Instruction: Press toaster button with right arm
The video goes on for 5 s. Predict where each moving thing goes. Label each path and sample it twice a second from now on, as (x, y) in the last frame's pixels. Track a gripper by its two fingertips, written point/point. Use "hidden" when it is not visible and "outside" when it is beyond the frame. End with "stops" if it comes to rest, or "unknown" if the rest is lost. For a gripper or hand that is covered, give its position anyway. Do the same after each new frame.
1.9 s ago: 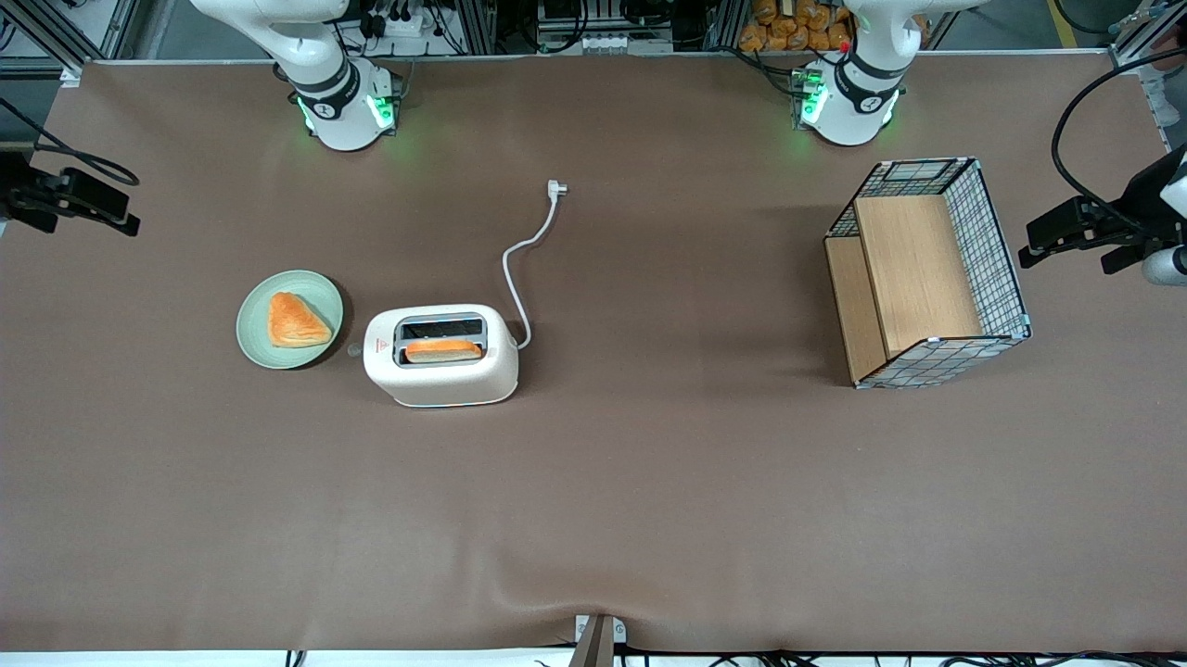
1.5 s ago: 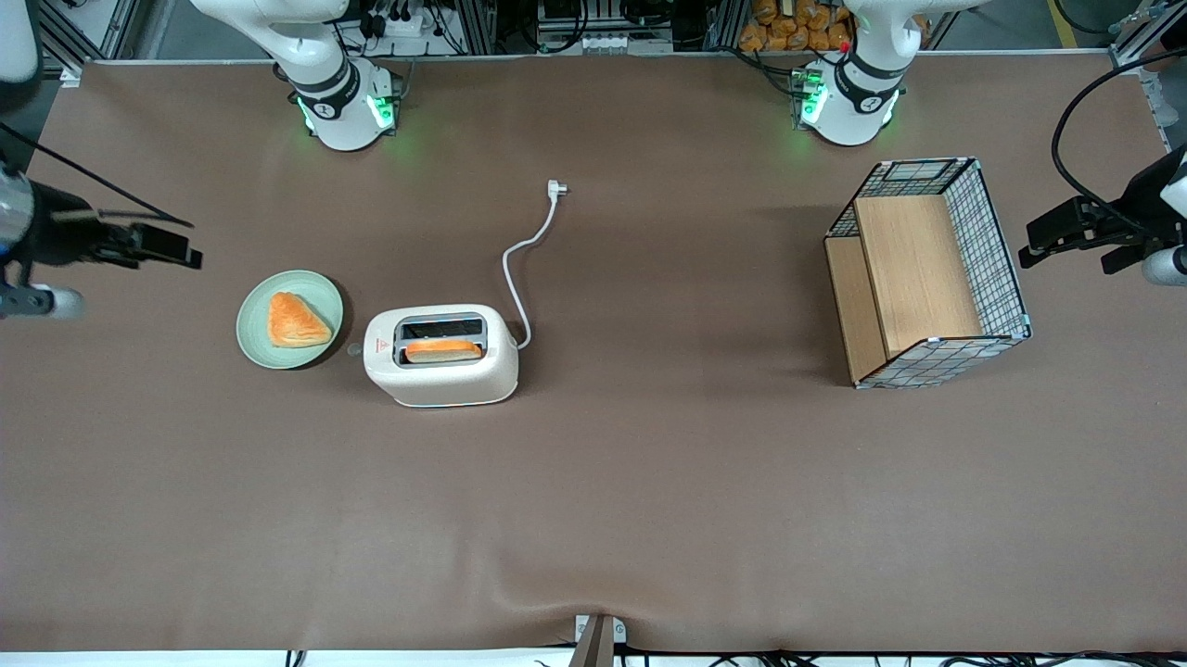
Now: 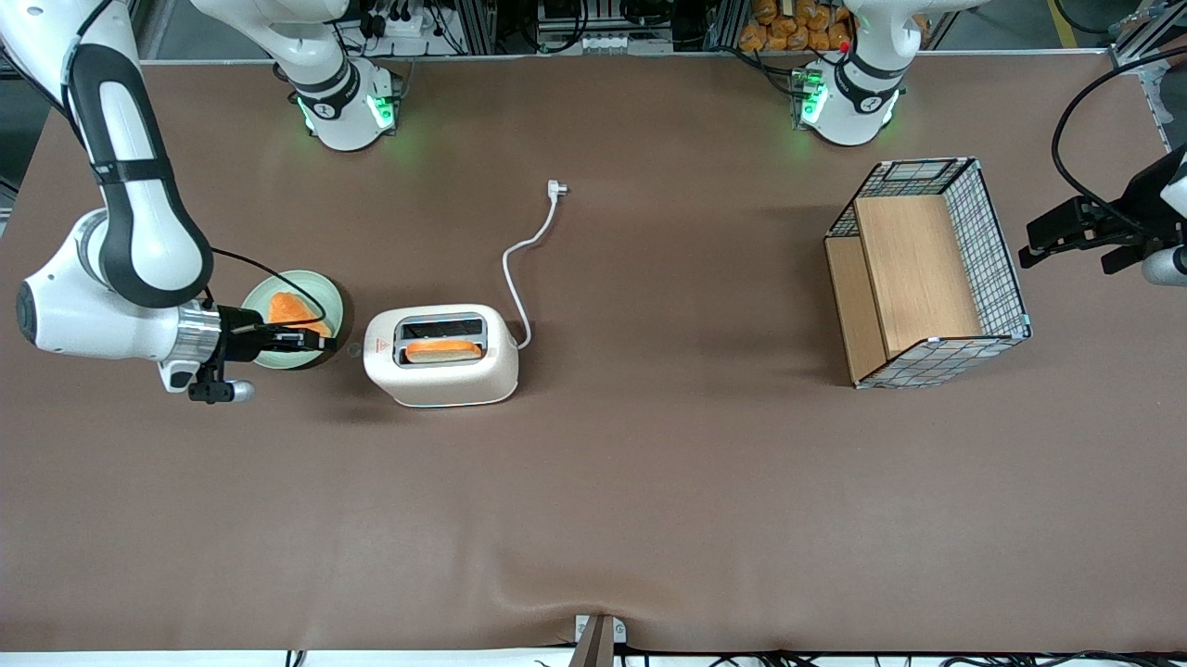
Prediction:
gripper: (336, 344)/(336, 344) (342, 345)/(343, 345) (347, 345)/(348, 345) (351, 348)/(351, 347) (354, 350)/(354, 350) (358, 354)/(358, 354) stops

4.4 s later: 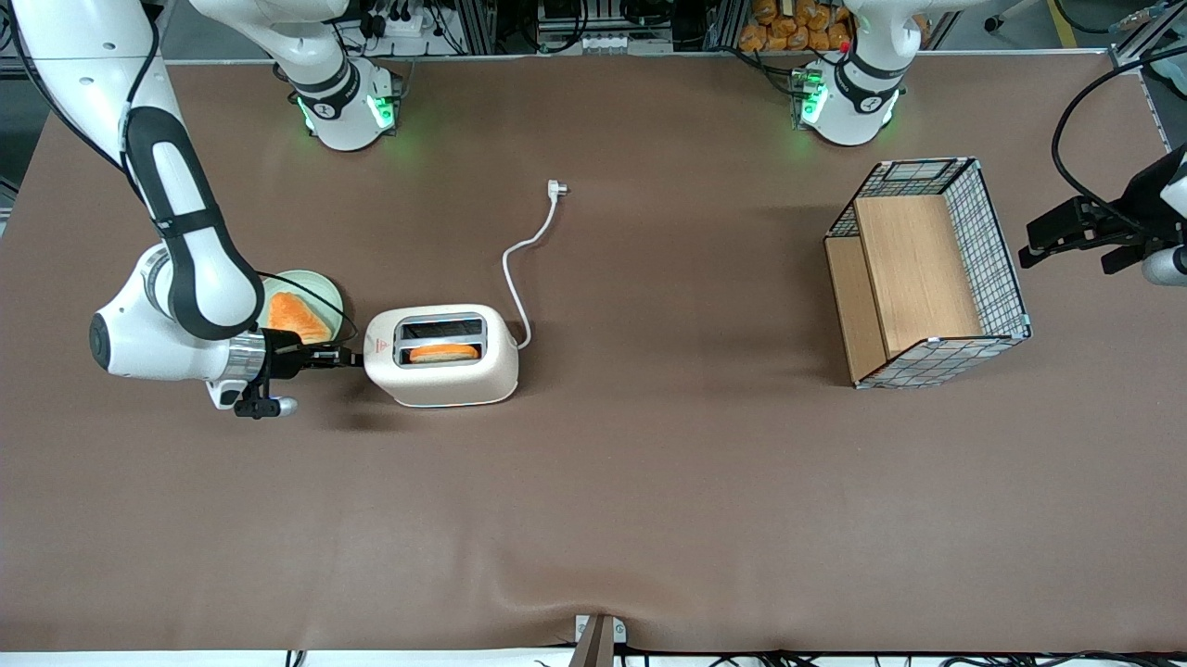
gripper: (365, 360)/(365, 360) (364, 360)/(365, 360) (358, 365)/(359, 365) (341, 371)/(351, 370) (287, 391)/(321, 383) (214, 387)/(260, 372) (124, 361)/(181, 348) (38, 266)/(109, 264) (28, 221)/(102, 222) (37, 223)/(113, 223) (38, 223)/(114, 223)

